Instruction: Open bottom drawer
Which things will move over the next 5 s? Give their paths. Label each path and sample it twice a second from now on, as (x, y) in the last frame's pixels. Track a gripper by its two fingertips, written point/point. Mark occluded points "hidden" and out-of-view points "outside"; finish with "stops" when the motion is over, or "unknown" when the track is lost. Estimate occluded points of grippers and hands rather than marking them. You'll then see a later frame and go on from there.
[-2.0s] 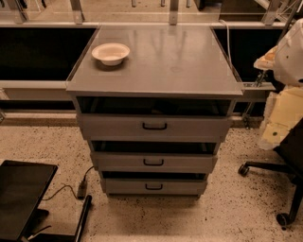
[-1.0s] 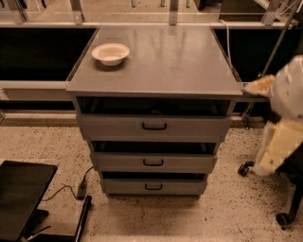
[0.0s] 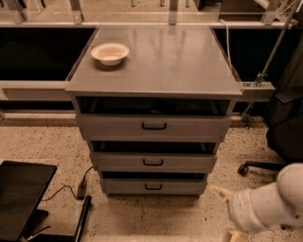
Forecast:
robot gripper with yellow fingers: (211, 186)/(225, 240) (203, 201)/(215, 240) (195, 216)/(204, 240) (188, 223)/(196, 240) (184, 216)/(193, 240) (180, 209)/(190, 240) (178, 199)/(188, 240) (178, 198)/(188, 240) (179, 192)/(187, 240) (183, 186)/(190, 232) (187, 181)/(192, 224)

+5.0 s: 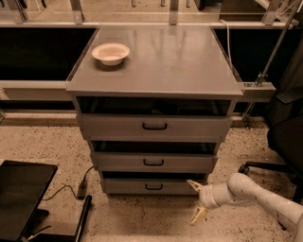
robot gripper with yellow fingers: (187, 181)/(192, 224) (187, 181)/(191, 224) (186, 181)/(186, 221) (186, 180)/(182, 218) (183, 177)/(178, 215) (180, 174)/(174, 211) (179, 173)/(173, 210) (179, 174)/(172, 206) (178, 176)/(172, 202) (176, 179)/(173, 196) (175, 182)/(174, 191)

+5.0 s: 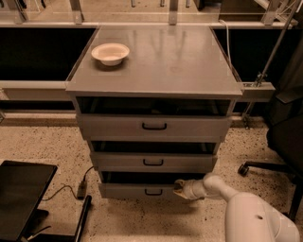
gray drawer with black handle: (153, 185) (153, 186) (152, 187) (152, 189) (152, 191) (153, 192) (153, 192) (153, 194) (153, 195) (153, 197) (152, 199)
robot gripper with yellow fingers: (175, 182)/(174, 191) (174, 184)/(173, 192) (174, 186)/(173, 194) (174, 189)/(174, 197) (175, 193)/(174, 201) (175, 196)/(175, 204) (176, 197)/(176, 205) (176, 200)/(175, 208) (175, 203)/(175, 211) (175, 206)/(175, 214) (175, 208)/(174, 217)

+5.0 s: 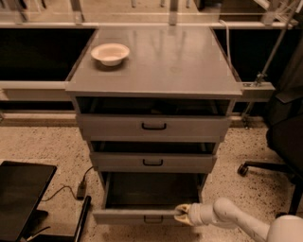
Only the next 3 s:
robot gripper with yellow fingers: (175, 208)/(174, 217) (176, 212)/(175, 220) (177, 216)/(176, 224) (177, 219)/(177, 228) (178, 220)/(177, 229) (178, 218)/(177, 231) (181, 211)/(178, 238)

